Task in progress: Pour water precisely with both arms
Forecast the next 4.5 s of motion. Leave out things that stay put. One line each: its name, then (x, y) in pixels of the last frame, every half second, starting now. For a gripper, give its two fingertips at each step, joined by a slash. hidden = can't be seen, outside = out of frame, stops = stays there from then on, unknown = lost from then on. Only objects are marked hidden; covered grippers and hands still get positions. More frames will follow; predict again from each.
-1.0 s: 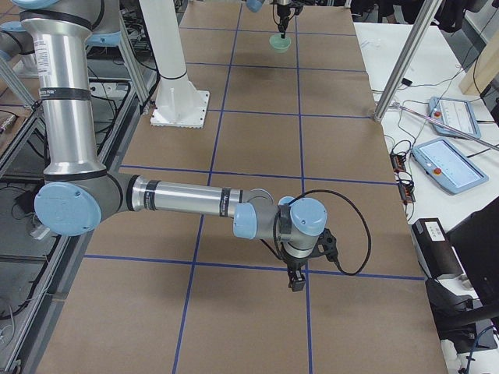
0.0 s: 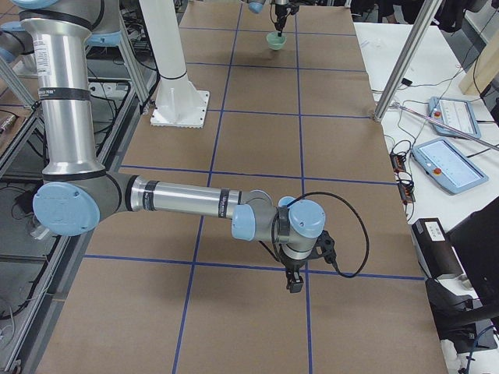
robot's left gripper: (280, 37)/(280, 37) (280, 38)/(280, 39) (282, 36)/(279, 39) (288, 25)/(283, 30) (293, 9)/(288, 15) outside outside outside stops

